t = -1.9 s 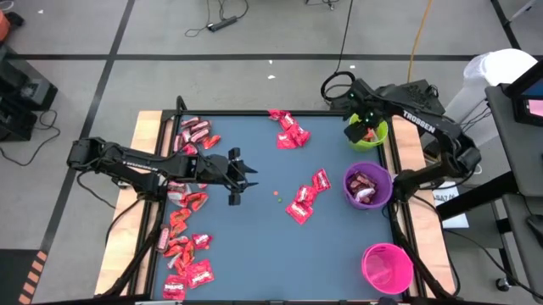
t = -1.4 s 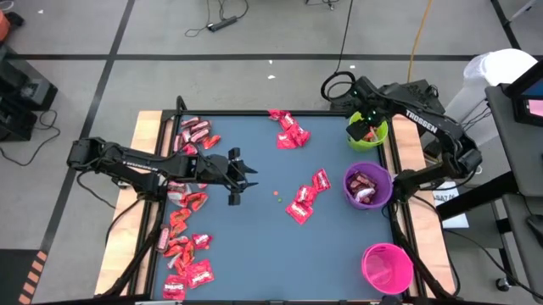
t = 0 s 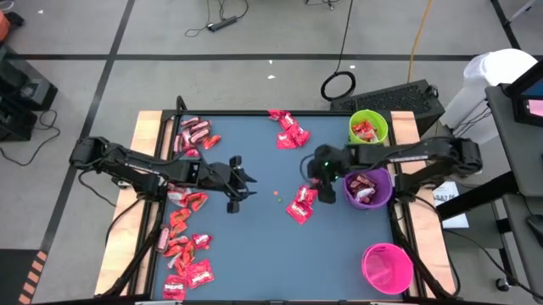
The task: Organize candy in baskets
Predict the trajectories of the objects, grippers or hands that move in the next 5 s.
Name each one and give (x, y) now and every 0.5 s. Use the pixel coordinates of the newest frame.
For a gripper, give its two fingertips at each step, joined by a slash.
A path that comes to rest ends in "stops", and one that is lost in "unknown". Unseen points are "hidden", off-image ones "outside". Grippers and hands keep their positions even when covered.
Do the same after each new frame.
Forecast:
red candy packet: (305, 195) (305, 195) (305, 195) (314, 199) (339, 219) (366, 248) (376, 266) stops
robot's right gripper: (309, 189)/(309, 179) (309, 202)/(309, 190) (307, 198)/(307, 194) (316, 198)/(316, 196) (345, 223)/(346, 222) (377, 248)/(378, 247) (387, 266)/(392, 263) (351, 238)/(356, 232) (326, 196)/(329, 186) (318, 180)/(322, 165) (322, 182)/(323, 169)

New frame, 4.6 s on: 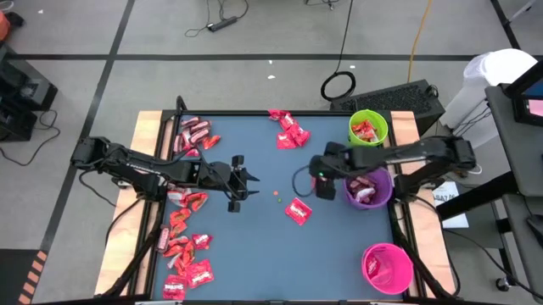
red candy packet: (321, 181) (320, 182) (318, 182) (313, 189) (327, 215) (358, 244) hidden (379, 273) stops
robot's right gripper: (318, 180)/(322, 165) (323, 184)/(323, 172) (322, 180)/(322, 178) (317, 186)/(317, 184) (331, 213)/(331, 212) (372, 246)/(373, 245) (390, 260)/(392, 257) (359, 239)/(364, 233) (321, 209)/(330, 194) (297, 213)/(303, 198) (294, 215)/(300, 200)

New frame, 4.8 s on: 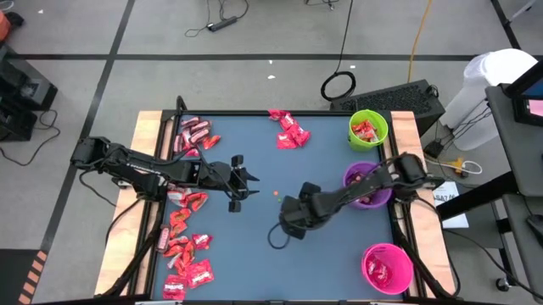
red candy packet: hidden hidden (297, 217) hidden hidden hidden (297, 217) hidden hidden (349, 236) hidden
robot's right gripper: (294, 216)/(300, 201) (294, 217)/(300, 203) (295, 217)/(297, 212) (295, 215)/(295, 215) (295, 219)/(296, 214) (293, 223)/(300, 204) (294, 219)/(298, 206) (296, 214)/(297, 211) (314, 226)/(315, 223) (363, 242)/(365, 239) (389, 254)/(392, 251)

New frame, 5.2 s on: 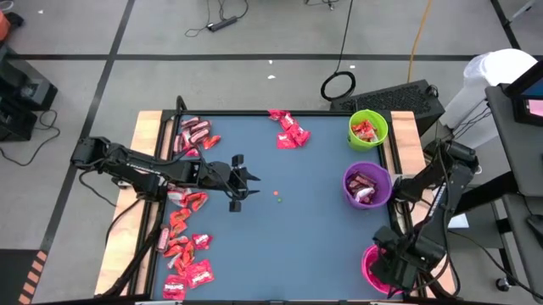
orange wrapped candy: (199, 202) (199, 202) (199, 202) hidden hidden hidden (227, 197) (255, 202) (262, 198) (267, 197) hidden
robot's left gripper: (260, 180)/(260, 191) (261, 180)/(260, 191) (257, 180)/(258, 190) (214, 203)/(217, 211) (193, 203)/(198, 211) (197, 204)/(200, 209) (226, 201)/(226, 202) (257, 203)/(257, 205) (264, 200)/(264, 202) (265, 198)/(265, 202) (262, 196)/(262, 208)
robot's right gripper: (391, 262)/(396, 257) (382, 259)/(391, 252) (335, 198)/(341, 186) (324, 177)/(330, 165) (314, 172)/(319, 161) (303, 183)/(306, 172) (288, 201)/(289, 189) (273, 207)/(273, 194) (259, 204)/(260, 192) (260, 199)/(260, 197) (287, 178)/(288, 175)

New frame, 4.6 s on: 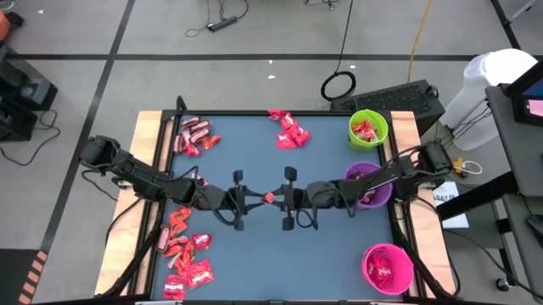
orange wrapped candy: (268, 197) hidden hidden hidden hidden (364, 131) stops
robot's left gripper: (265, 197)/(265, 204) (262, 196)/(262, 208) (262, 196)/(262, 207) (263, 196)/(263, 207) (263, 192)/(263, 204) (263, 193)/(263, 204) (262, 192)/(263, 203) (238, 177)/(241, 188) (202, 178)/(208, 186) (197, 182)/(200, 192) (197, 179)/(200, 186)
robot's right gripper: (262, 197)/(262, 194) (299, 167)/(300, 164) (351, 129)/(353, 127) (361, 123)/(364, 122) (361, 125)/(363, 124) (362, 126)/(364, 125) (357, 123)/(366, 119) (328, 122)/(337, 113) (298, 157)/(303, 146) (285, 179)/(287, 166) (279, 183)/(282, 170)

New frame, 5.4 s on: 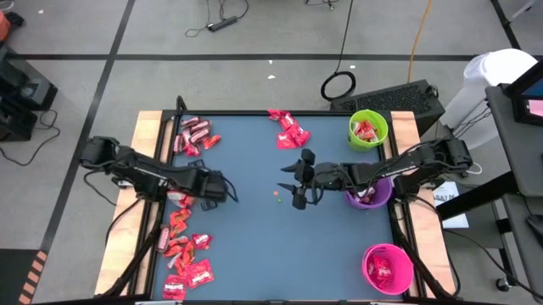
orange wrapped candy: (191, 197) (215, 201) (240, 205) (260, 206) (265, 200) (293, 173) (334, 145) (357, 124) (363, 127) hidden hidden
robot's left gripper: (209, 183)/(210, 184) (249, 204)/(249, 204) (257, 210)/(257, 210) (257, 210)/(257, 211) (254, 201)/(252, 210) (253, 194)/(253, 203) (257, 196)/(258, 205) (258, 195)/(258, 205) (258, 195)/(258, 205) (248, 185)/(249, 195) (209, 189)/(213, 196)
robot's right gripper: (278, 183)/(280, 171) (271, 201)/(270, 187) (262, 209)/(260, 195) (258, 209)/(257, 204) (261, 201)/(261, 199) (292, 173)/(293, 170) (337, 143)/(339, 141) (359, 127)/(361, 125) (370, 130)/(376, 127) (338, 129)/(347, 121) (315, 148)/(320, 136)

